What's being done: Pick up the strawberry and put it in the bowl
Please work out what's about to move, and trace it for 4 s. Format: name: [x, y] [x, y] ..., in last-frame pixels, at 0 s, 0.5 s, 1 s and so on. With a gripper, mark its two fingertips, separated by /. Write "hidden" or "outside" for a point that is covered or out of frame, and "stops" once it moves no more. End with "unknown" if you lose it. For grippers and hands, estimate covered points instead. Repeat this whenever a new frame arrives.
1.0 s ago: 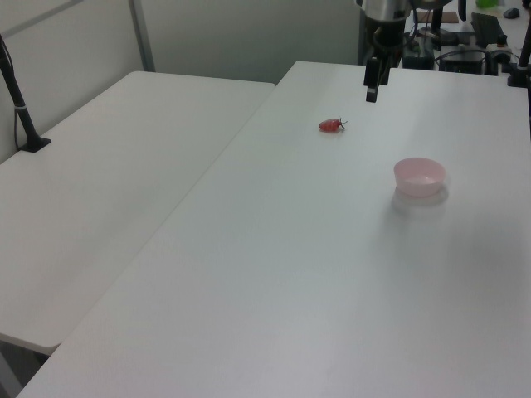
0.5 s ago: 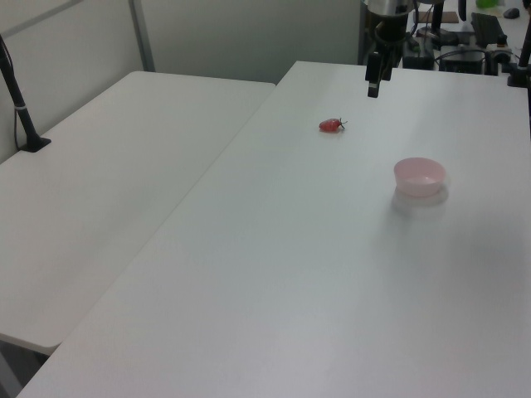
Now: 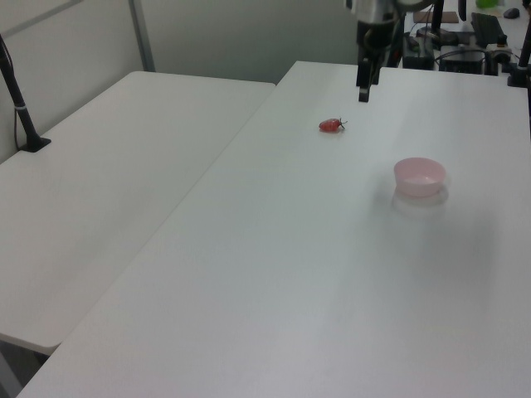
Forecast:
red strawberry: [331, 125] [331, 125] [331, 125] [331, 125] [330, 126] [344, 95] [375, 102] [407, 152] [416, 177]
gripper: [373, 85]/[364, 102] [345, 100]/[339, 118] [335, 116]/[328, 136] [332, 119]/[327, 134] [330, 122]/[327, 132] [333, 77]/[329, 86] [376, 99]/[376, 107] [405, 150]/[408, 160] [397, 139]/[398, 157]

